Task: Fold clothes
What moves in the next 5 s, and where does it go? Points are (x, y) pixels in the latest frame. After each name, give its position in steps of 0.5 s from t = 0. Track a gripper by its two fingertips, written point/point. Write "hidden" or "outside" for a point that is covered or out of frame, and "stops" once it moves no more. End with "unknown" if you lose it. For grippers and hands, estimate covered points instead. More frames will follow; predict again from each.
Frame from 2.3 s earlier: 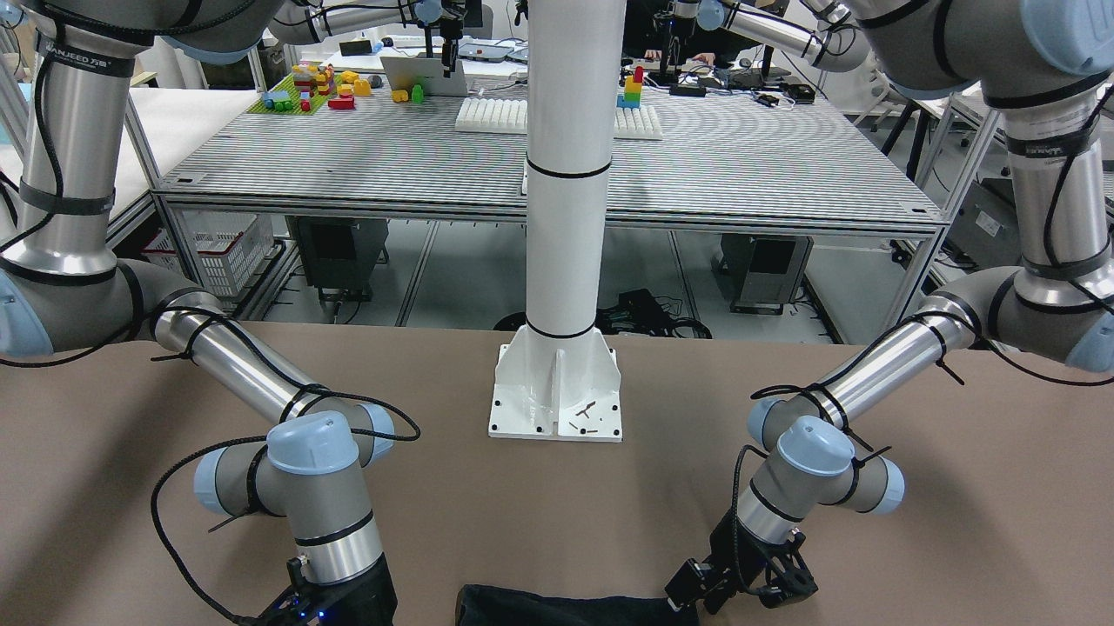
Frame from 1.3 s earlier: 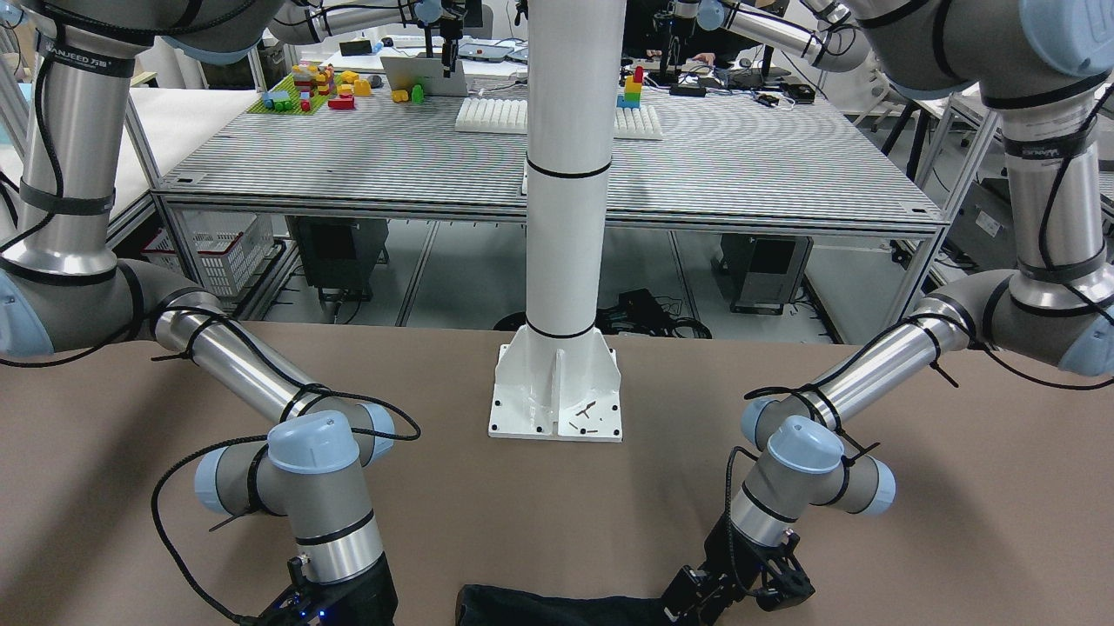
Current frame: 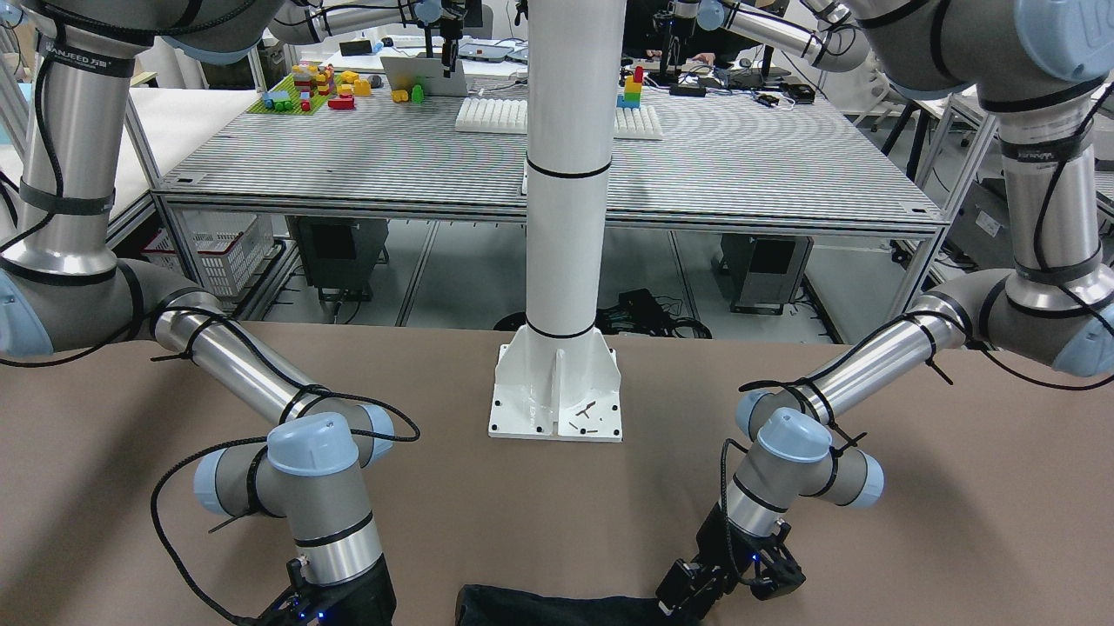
left gripper: outside outside outside outside outside (426, 624)/(465, 610) (431, 624)/(468, 611) (439, 624)/(474, 612) (447, 624)/(480, 613) stops

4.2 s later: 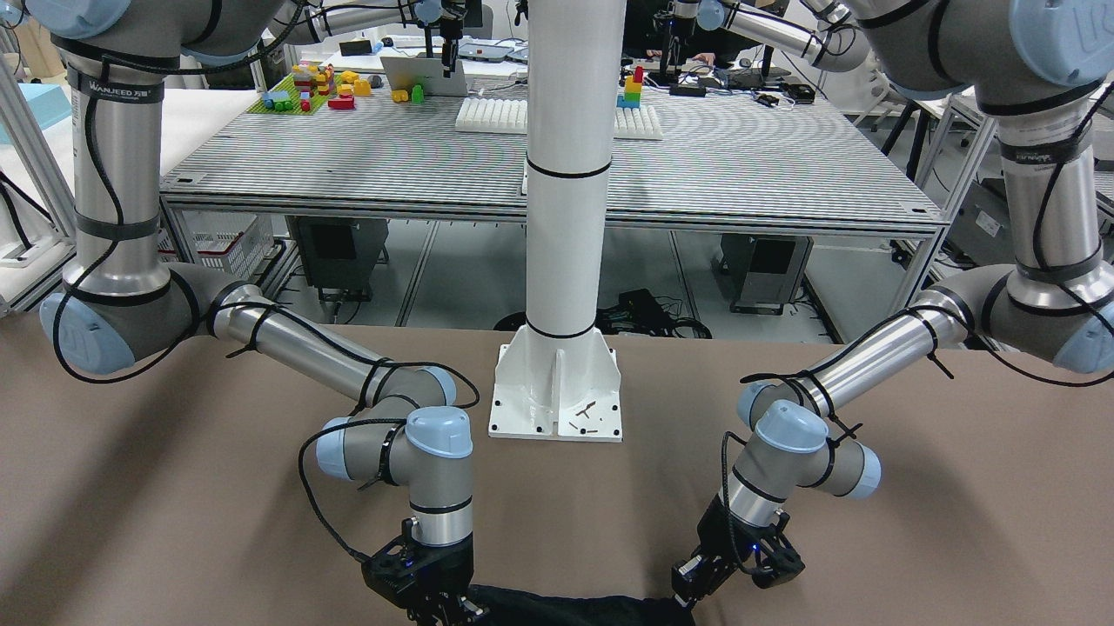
right gripper: (679, 602)/(688, 610) (679, 602)/(688, 610) (679, 602)/(688, 610) (679, 602)/(688, 610) (674, 594)/(683, 603) (668, 585)/(677, 594) (663, 577)/(672, 586) outside outside outside outside

